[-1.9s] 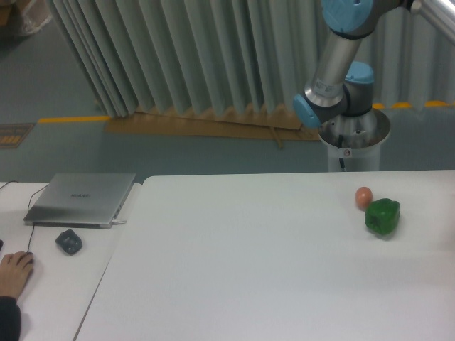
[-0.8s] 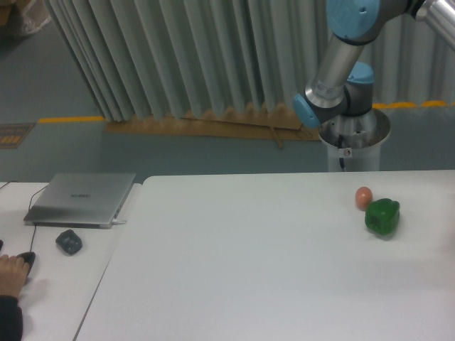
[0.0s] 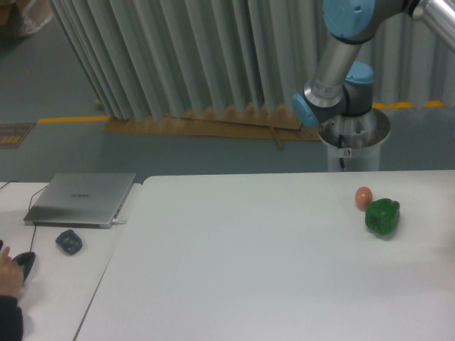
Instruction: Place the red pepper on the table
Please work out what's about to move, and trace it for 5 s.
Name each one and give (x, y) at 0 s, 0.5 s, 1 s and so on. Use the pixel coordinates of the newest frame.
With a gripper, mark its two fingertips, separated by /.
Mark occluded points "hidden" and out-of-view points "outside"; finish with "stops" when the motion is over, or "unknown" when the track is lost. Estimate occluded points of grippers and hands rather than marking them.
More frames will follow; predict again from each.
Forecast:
red pepper: hidden hidden hidden hidden (440, 239) (424, 261) (420, 272) (419, 275) (419, 279) stops
gripper: outside outside outside outside (452, 238)/(431, 226) (434, 274)/(412, 263) (433, 276)/(411, 265) (434, 283)/(410, 272) (442, 283)/(401, 265) (444, 278)/(403, 260) outside/(426, 226)

